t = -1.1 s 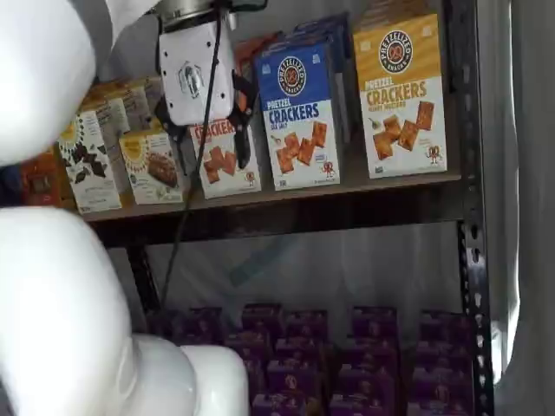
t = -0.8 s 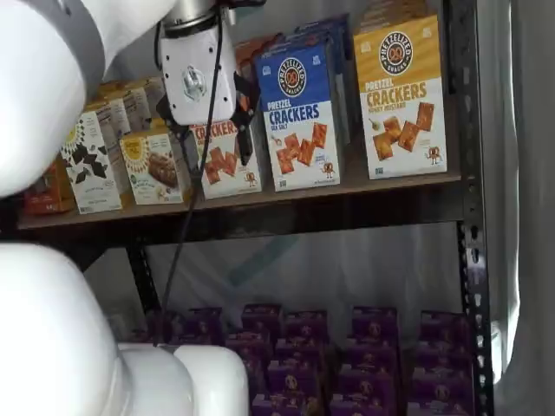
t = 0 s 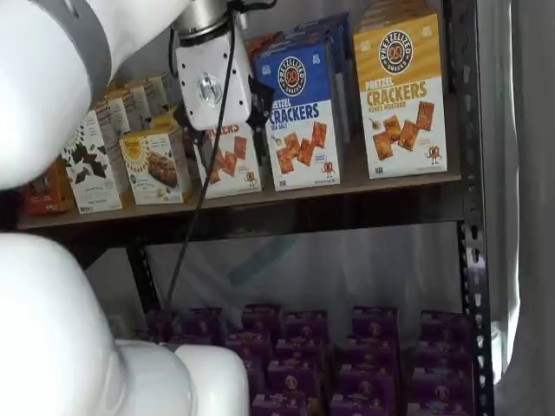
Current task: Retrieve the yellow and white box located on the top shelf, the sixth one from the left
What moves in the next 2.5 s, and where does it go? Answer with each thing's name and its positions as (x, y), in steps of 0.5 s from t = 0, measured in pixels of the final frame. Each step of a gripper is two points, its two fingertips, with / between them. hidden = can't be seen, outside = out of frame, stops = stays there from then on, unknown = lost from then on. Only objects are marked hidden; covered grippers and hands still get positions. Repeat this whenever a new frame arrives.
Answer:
gripper: (214, 166)/(262, 160) (241, 165)/(289, 158) (265, 157)/(314, 151) (283, 156)/(332, 149) (298, 152)/(348, 144) (307, 139)/(358, 129)

